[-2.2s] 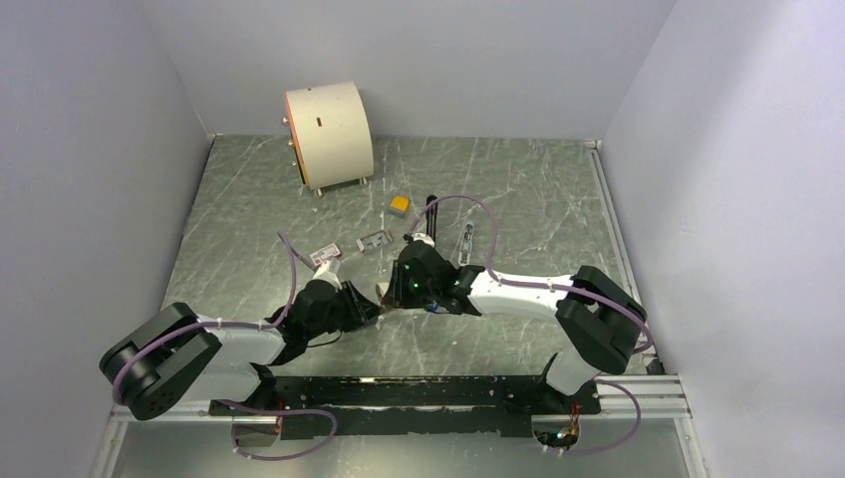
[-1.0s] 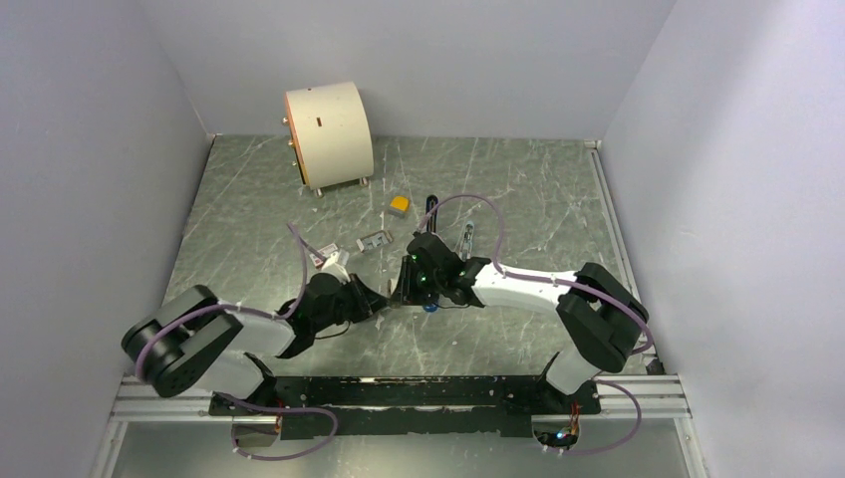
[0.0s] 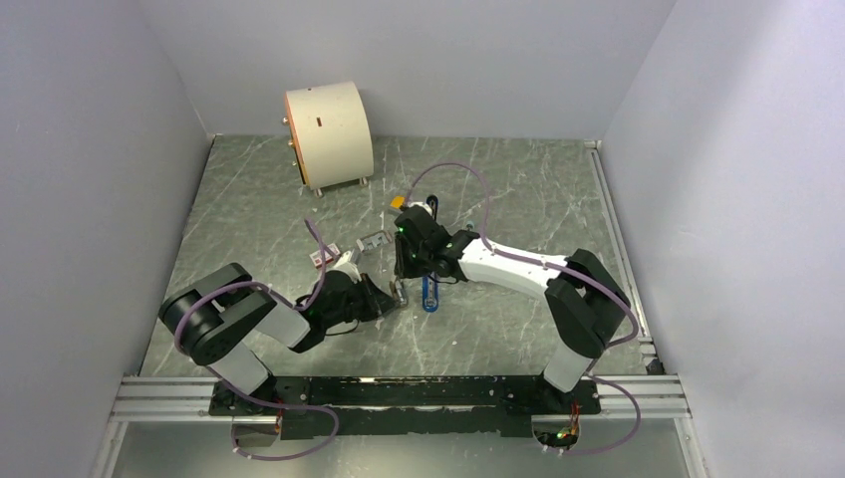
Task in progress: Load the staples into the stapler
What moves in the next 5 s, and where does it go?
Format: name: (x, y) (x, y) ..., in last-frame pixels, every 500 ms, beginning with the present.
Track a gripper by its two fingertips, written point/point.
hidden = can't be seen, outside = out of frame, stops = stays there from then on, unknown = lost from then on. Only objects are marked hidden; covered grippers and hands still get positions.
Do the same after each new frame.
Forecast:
robot's left gripper: (397, 304)/(398, 303) (397, 307)/(398, 307) (378, 306)/(387, 303) (325, 243)/(356, 235) (276, 227)/(314, 218) (264, 231)/(306, 224) stops
robot's right gripper: (398, 271)/(405, 270) (388, 265)/(402, 262) (394, 268)/(415, 264) (391, 261)/(414, 256) (367, 235)/(381, 231) (371, 242)/(380, 238) (372, 240)/(381, 236) (375, 241)/(379, 239) (375, 238)/(379, 236) (371, 250)/(376, 248) (367, 305)/(372, 302)

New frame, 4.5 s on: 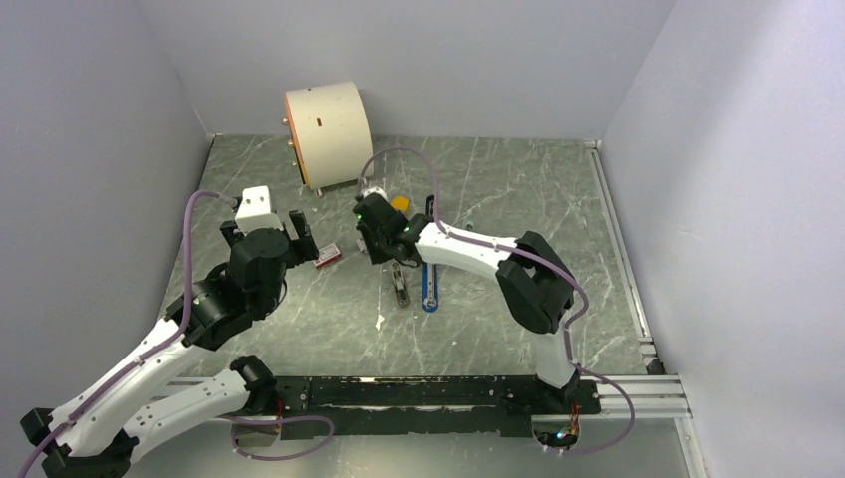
robot's right gripper: (372, 256)/(376, 254) (367, 306)/(372, 304) (373, 316)/(379, 313) (365, 312)/(377, 306) (371, 313)/(377, 309) (372, 311)/(377, 309) (373, 270)/(379, 268) (432, 254)/(438, 253) (432, 256)/(438, 256) (431, 262)/(436, 262) (429, 266)/(435, 266)

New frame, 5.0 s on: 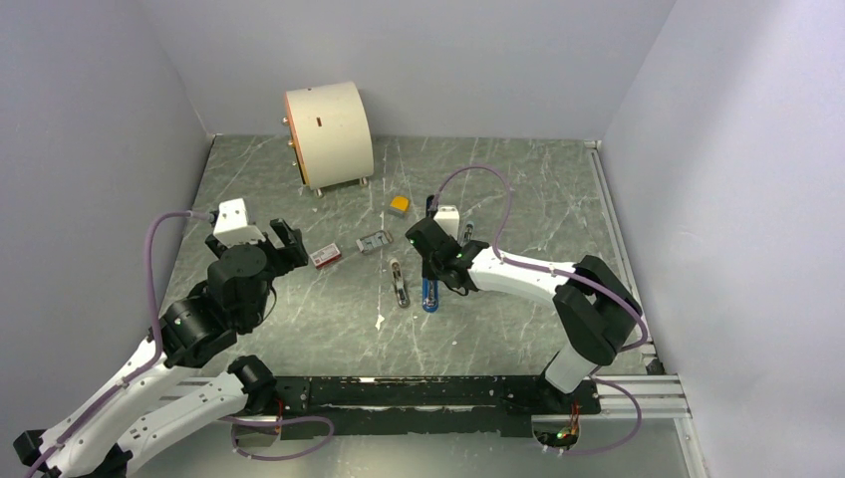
robot's right gripper: (429, 266)/(435, 266) (429, 267)/(434, 267) (429, 268)/(434, 268) (429, 269)/(435, 269) (428, 264)/(434, 264) (428, 267)/(434, 267) (429, 268)/(434, 268) (428, 268)/(434, 268) (426, 267)/(435, 267) (391, 232)/(404, 230) (368, 238)/(379, 234)

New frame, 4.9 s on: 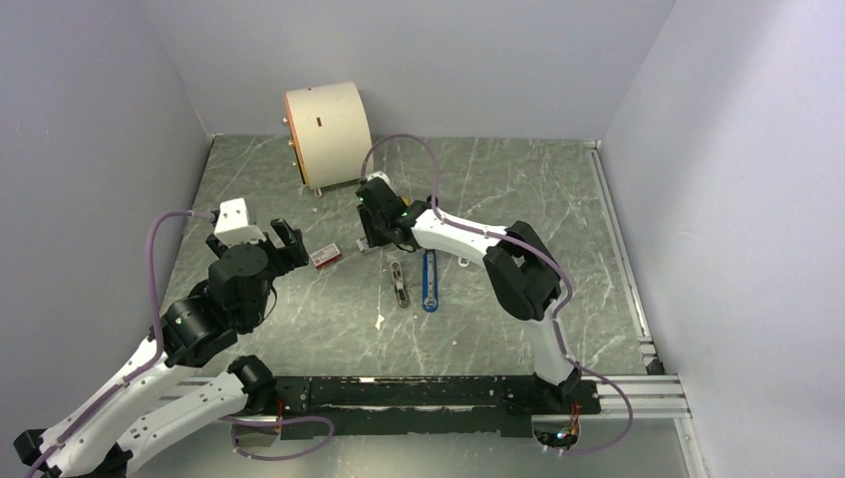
robot's right gripper: (371, 238)/(382, 235) (364, 238)/(370, 236) (363, 238)/(370, 236) (364, 239)/(371, 236) (365, 238)/(369, 236) (366, 234)/(370, 233) (364, 249)/(368, 248) (369, 292)/(373, 290) stops

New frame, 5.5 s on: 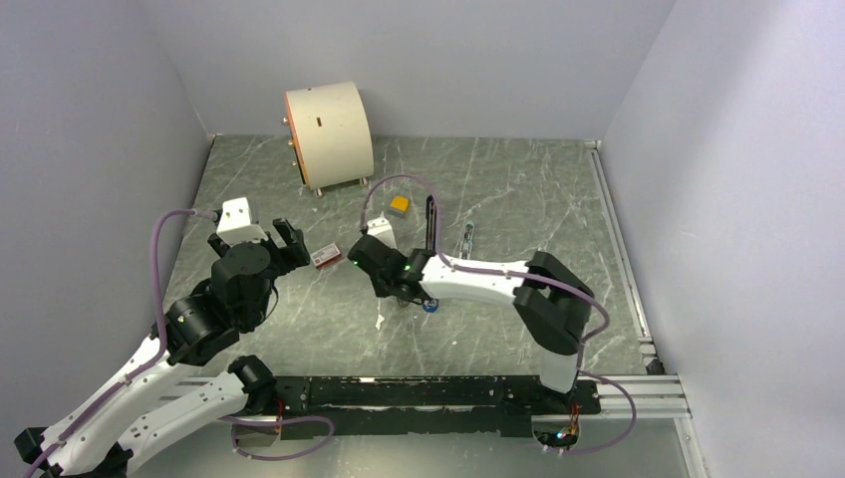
robot's right gripper: (381, 282)/(385, 281) (395, 275)/(399, 274) (396, 278)/(400, 277) (398, 282)/(402, 282) stops

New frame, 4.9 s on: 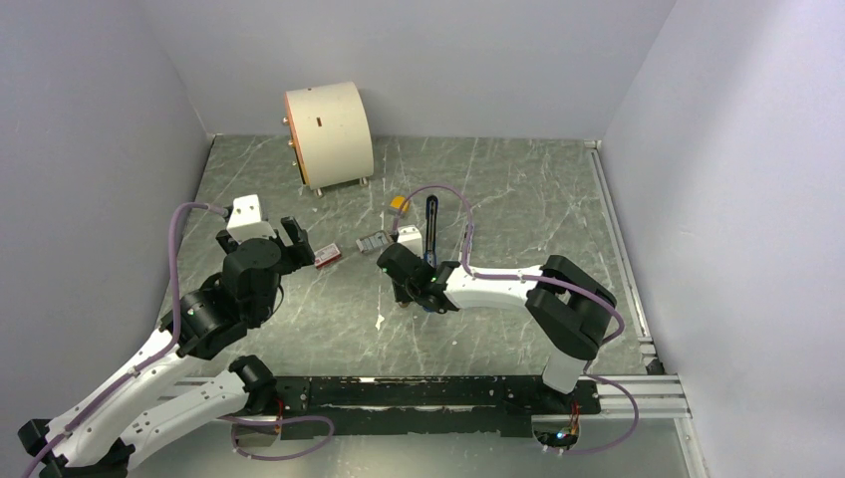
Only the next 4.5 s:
robot's right gripper: (398, 288)/(405, 286) (394, 283)/(403, 281) (396, 258)/(411, 256) (372, 222)/(399, 217) (366, 224)/(375, 221) (372, 235)/(381, 231) (373, 234)/(382, 230) (376, 233)/(381, 230) (377, 233)/(381, 231) (367, 248)/(372, 246)

